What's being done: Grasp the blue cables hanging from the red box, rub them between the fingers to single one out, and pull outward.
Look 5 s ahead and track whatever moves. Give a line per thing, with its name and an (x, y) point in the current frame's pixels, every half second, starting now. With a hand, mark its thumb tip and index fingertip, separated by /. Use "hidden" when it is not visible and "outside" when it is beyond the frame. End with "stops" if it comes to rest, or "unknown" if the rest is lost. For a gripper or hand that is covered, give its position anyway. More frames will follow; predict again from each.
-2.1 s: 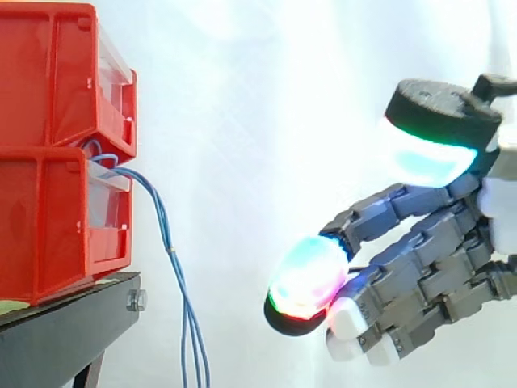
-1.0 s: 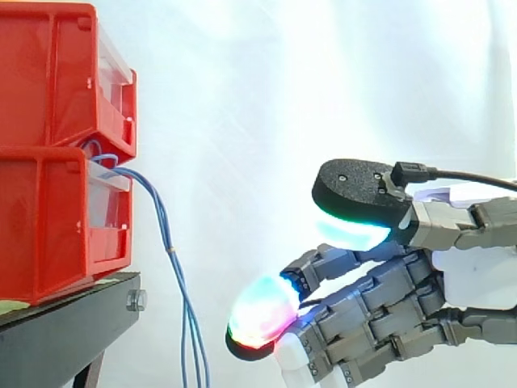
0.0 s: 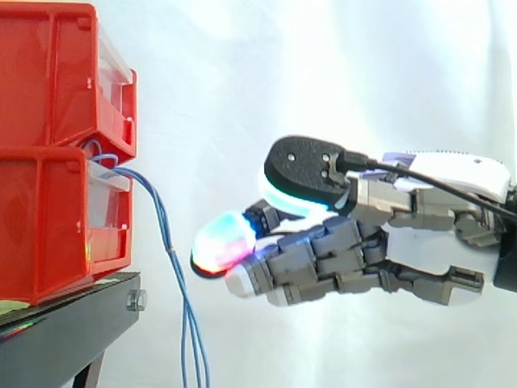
blue cables: (172, 255) (171, 255) (165, 255) (159, 255) (164, 254) (178, 253) (205, 249) (236, 239) (238, 248) (228, 254) (221, 251)
five-fingered robot hand: (268, 185)/(207, 255) (248, 237)/(179, 302) (230, 304)/(152, 374) (190, 306)/(106, 384) (190, 281)/(105, 373) (196, 251)/(108, 361) (217, 206)/(133, 332) (239, 161)/(174, 299) (249, 191)/(200, 325) (255, 244)/(219, 370) (221, 208)/(173, 336)

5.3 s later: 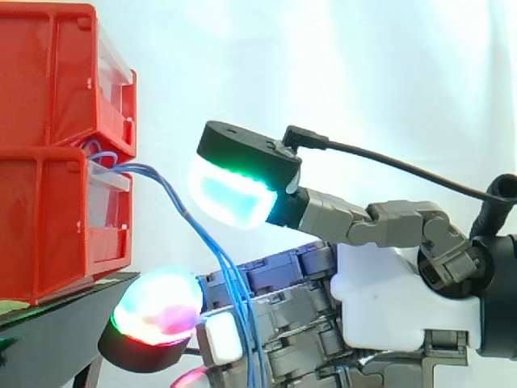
blue cables: (217, 250) (223, 248) (229, 246) (236, 243) (247, 232) (249, 228) (250, 220) (259, 223) (260, 223) (249, 217) (236, 224)
five-fingered robot hand: (201, 186)/(145, 316) (198, 181)/(153, 296) (194, 177)/(162, 276) (195, 170)/(172, 257) (210, 157)/(192, 239) (217, 162)/(204, 228) (216, 149)/(203, 197) (230, 166)/(216, 207) (232, 164)/(223, 210) (215, 136)/(205, 187) (210, 147)/(189, 204)

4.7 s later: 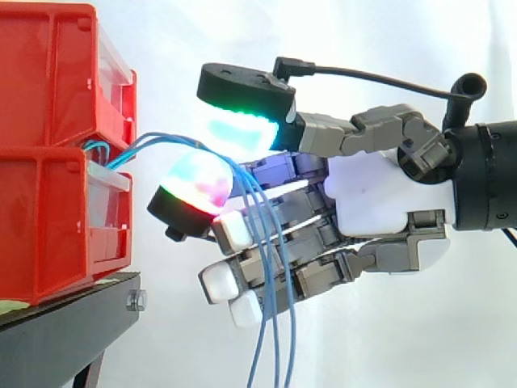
blue cables: (243, 216) (231, 229) (213, 246) (215, 227) (218, 225) (217, 236) (215, 250) (218, 248) (221, 243) (219, 247) (215, 251)
five-fingered robot hand: (207, 127)/(195, 178) (212, 160)/(186, 221) (197, 204)/(174, 268) (182, 149)/(159, 210) (180, 141)/(157, 201) (190, 175)/(168, 238) (203, 216)/(180, 283) (202, 211)/(180, 278) (197, 196)/(175, 253) (203, 205)/(184, 269) (212, 223)/(196, 296)

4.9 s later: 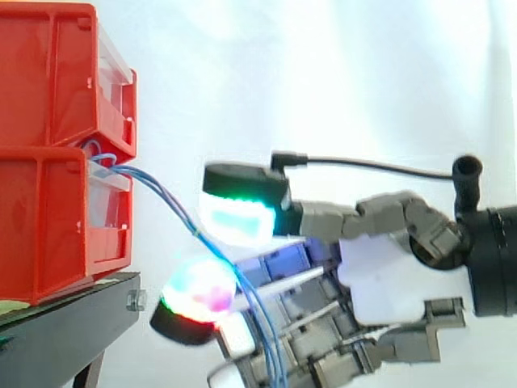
blue cables: (217, 251) (209, 251) (221, 244) (228, 234) (242, 230) (246, 228) (251, 225) (257, 221) (270, 215) (266, 214) (261, 215)
five-fingered robot hand: (210, 217)/(194, 289) (222, 246)/(204, 325) (200, 179)/(177, 254) (193, 192)/(176, 230) (204, 181)/(187, 220) (203, 166)/(194, 221) (208, 153)/(198, 214) (212, 141)/(203, 208) (222, 154)/(216, 192) (231, 168)/(216, 192) (224, 137)/(218, 189)

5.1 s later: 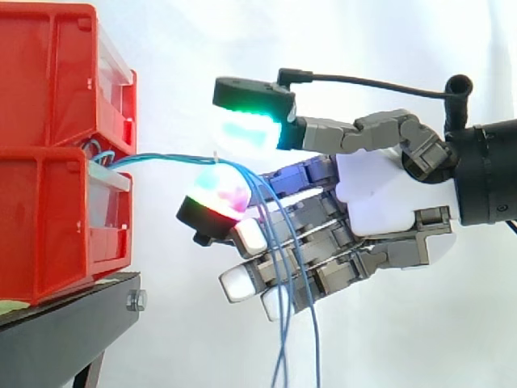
blue cables: (259, 216) (262, 216) (265, 217) (267, 218) (261, 220) (247, 221) (246, 221) (253, 221) (253, 221) (252, 226) (253, 239)
five-fingered robot hand: (221, 129)/(218, 188) (225, 148)/(217, 188) (224, 148)/(217, 189) (222, 147)/(218, 190) (224, 150)/(218, 190) (230, 160)/(216, 188) (236, 174)/(216, 185) (235, 159)/(216, 185) (224, 135)/(217, 186) (226, 156)/(222, 196) (253, 195)/(252, 234)

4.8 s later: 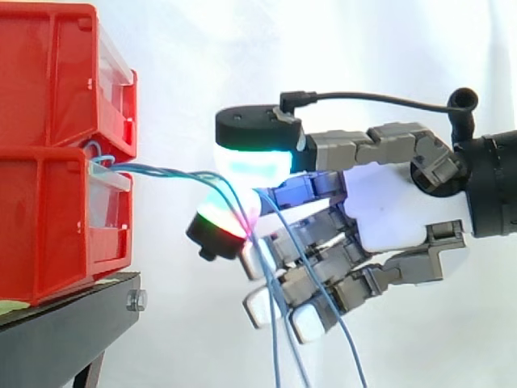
blue cables: (254, 233) (250, 249) (243, 261) (233, 266) (228, 268) (233, 266) (238, 263) (232, 267) (210, 264) (197, 269) (197, 269)
five-fingered robot hand: (230, 167)/(228, 207) (288, 236)/(287, 275) (320, 280)/(322, 323) (320, 303)/(319, 348) (319, 319)/(317, 361) (312, 310)/(314, 347) (306, 302)/(311, 333) (314, 349)/(318, 362) (329, 386)/(321, 386) (310, 386)/(307, 386) (312, 386)/(309, 386)

